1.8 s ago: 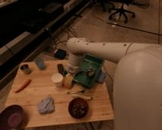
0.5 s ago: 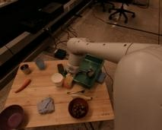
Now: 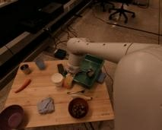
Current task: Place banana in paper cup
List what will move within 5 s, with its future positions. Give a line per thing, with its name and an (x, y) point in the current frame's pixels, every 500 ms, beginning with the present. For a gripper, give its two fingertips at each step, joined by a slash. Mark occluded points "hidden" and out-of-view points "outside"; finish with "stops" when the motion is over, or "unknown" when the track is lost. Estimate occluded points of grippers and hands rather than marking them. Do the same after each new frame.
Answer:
robot's right gripper: (67, 86)/(69, 79) (67, 86)/(69, 79) (68, 87)/(73, 80) (79, 96)/(86, 90) (80, 96)/(87, 91) (88, 95)/(96, 92) (93, 98)/(98, 97) (91, 98)/(103, 98) (93, 97)/(106, 97) (92, 97)/(105, 97) (91, 96)/(102, 96)

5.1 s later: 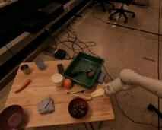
red bowl of grapes: (78, 108) (78, 108) (78, 108) (78, 108) (78, 108) (78, 108) (78, 108) (78, 108) (78, 108) (78, 108) (74, 109)
robot's right gripper: (91, 96)/(101, 96) (87, 96)/(97, 95) (85, 96)/(94, 95) (83, 96)/(92, 95) (80, 95)/(90, 95) (78, 96)/(88, 95) (76, 96)/(87, 97) (77, 97)/(88, 99) (78, 98)/(87, 99) (83, 100)/(85, 101) (81, 100)/(85, 101)

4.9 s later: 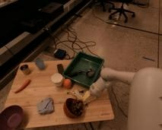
red bowl of grapes: (74, 108) (73, 110) (73, 111) (73, 111) (73, 111) (74, 108) (72, 112) (73, 110) (72, 111) (73, 107) (73, 108)
robot's right gripper: (83, 101)/(85, 101) (79, 100)/(86, 99) (80, 98)/(84, 97) (81, 97)/(83, 97) (77, 98)/(86, 97) (77, 99)/(89, 96) (77, 98)/(89, 96) (75, 96)/(89, 94) (74, 94)/(88, 93) (71, 94)/(87, 93) (73, 93)/(88, 93)

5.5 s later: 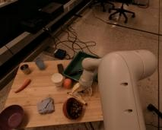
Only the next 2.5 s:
robot's right gripper: (73, 94)/(88, 94) (74, 94)/(83, 94) (77, 94)/(78, 94) (73, 95)/(79, 94) (68, 96)/(83, 93) (69, 97)/(83, 94)

